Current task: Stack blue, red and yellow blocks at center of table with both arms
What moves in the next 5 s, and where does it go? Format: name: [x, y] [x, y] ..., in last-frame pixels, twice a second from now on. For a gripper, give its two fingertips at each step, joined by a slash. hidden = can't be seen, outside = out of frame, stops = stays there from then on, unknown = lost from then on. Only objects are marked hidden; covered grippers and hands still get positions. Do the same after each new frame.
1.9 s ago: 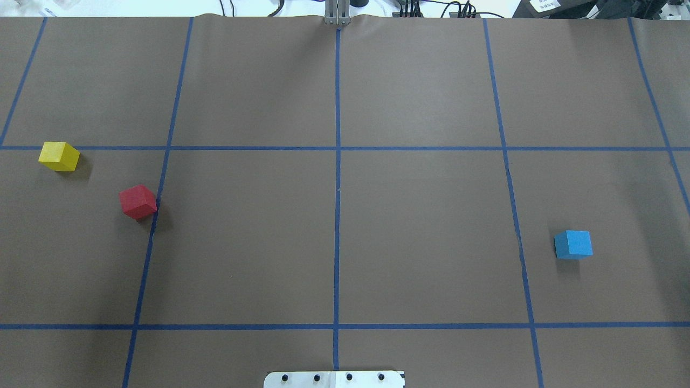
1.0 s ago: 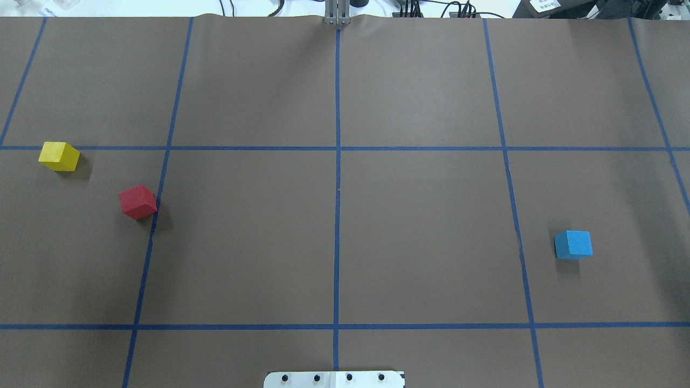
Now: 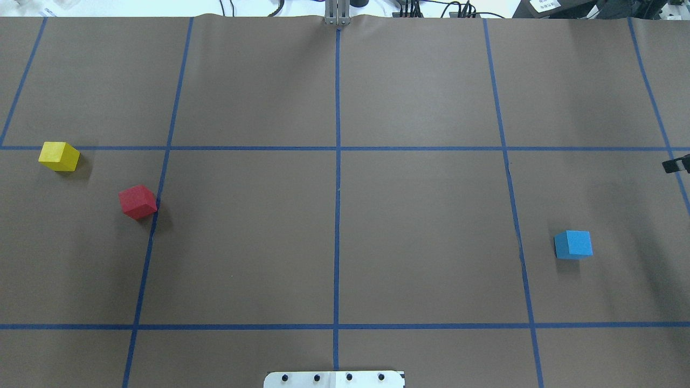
blue block: [574, 245] [574, 245] [574, 245] [574, 245] [559, 239] [523, 225] [459, 202] [379, 191] [339, 200] [331, 208] [331, 208]
robot's right gripper: [669, 165]/outside [606, 195]/[640, 190] [572, 224]/[611, 223] [563, 243]/[603, 240] [561, 248]/[586, 245] [534, 238]/[556, 235] [451, 205]/[474, 202] [359, 185]/[382, 183] [324, 207]/[346, 205] [312, 211]/[349, 208] [326, 177]/[367, 175]

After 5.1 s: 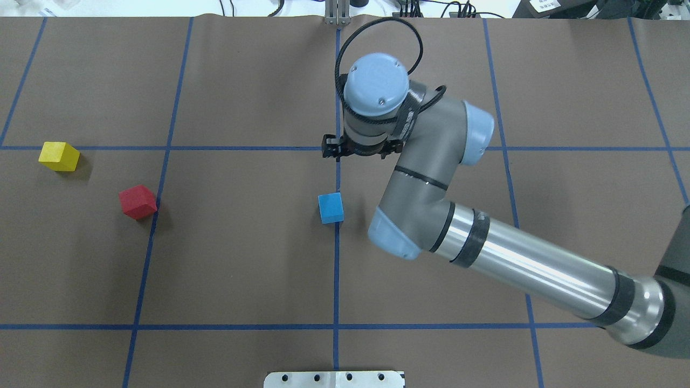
red block: [138, 202] [138, 202] [138, 202] [138, 202] [138, 202] [138, 202] [152, 196] [173, 188] [241, 174] [308, 174] [330, 187]
robot's left gripper: outside outside [68, 158]/[104, 157] [109, 198]/[148, 194] [110, 204]/[151, 199] [123, 201]/[162, 197] [136, 204]/[159, 202] [164, 187]/[190, 187] [234, 172]/[260, 172] [299, 174]/[325, 173] [321, 188]/[345, 188]
robot's right gripper: [339, 160]/[379, 157] [438, 120]/[479, 111] [567, 103]/[604, 88] [678, 109]/outside outside outside outside outside outside outside outside

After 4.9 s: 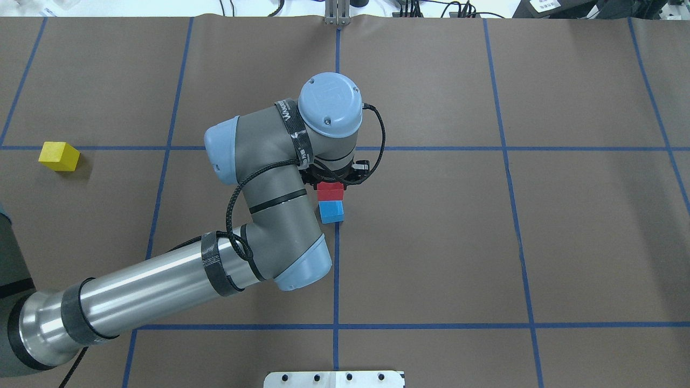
red block: [330, 186] [332, 189] [328, 192] [331, 200] [333, 207] [331, 204] stops
robot's left gripper: [318, 185]/[343, 186] [322, 190]/[346, 190] [317, 192]/[342, 192] [320, 201]/[344, 200] [322, 205]/[348, 205] [321, 202]/[347, 202] [317, 199]/[344, 198] [302, 185]/[347, 185] [199, 151]/[245, 160] [69, 125]/[111, 142] [40, 132]/[80, 147]

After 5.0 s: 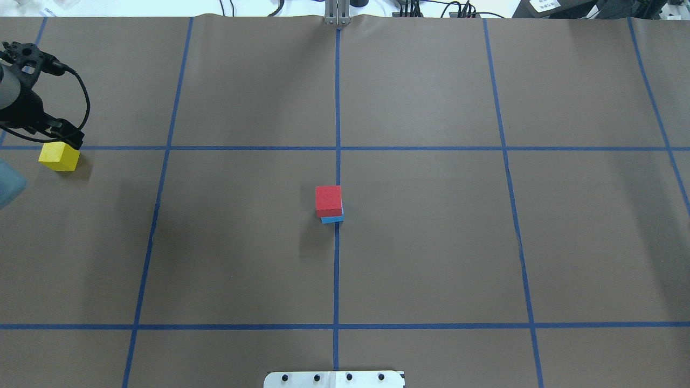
yellow block: [59, 156] [59, 156] [59, 156] [57, 154] [84, 131] [158, 131] [259, 159] [309, 179] [325, 187] [328, 194] [329, 199]
robot's left gripper: [40, 132]/[80, 146] [40, 139]/[77, 153] [37, 147]/[72, 160] [49, 149]/[70, 157] [61, 128]/[85, 135] [142, 124]/[170, 126] [249, 158]/[277, 155] [301, 181]/[329, 177] [313, 187]/[341, 183] [316, 194]/[343, 191] [316, 198]/[343, 196]

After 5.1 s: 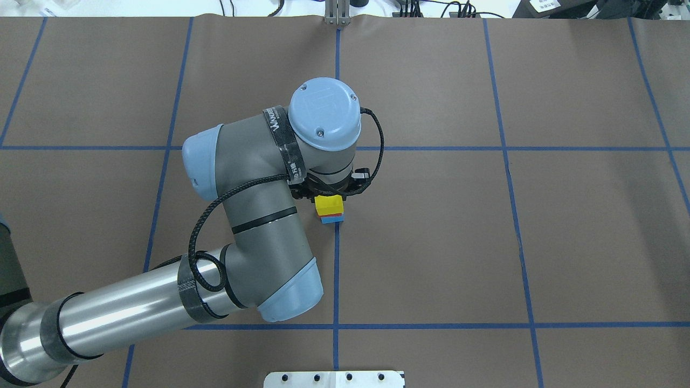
robot's left gripper: [316, 198]/[343, 196] [317, 198]/[344, 196] [315, 196]/[342, 195] [308, 193]/[351, 192] [288, 170]/[336, 171] [132, 139]/[183, 151] outside/[5, 146] outside outside outside outside

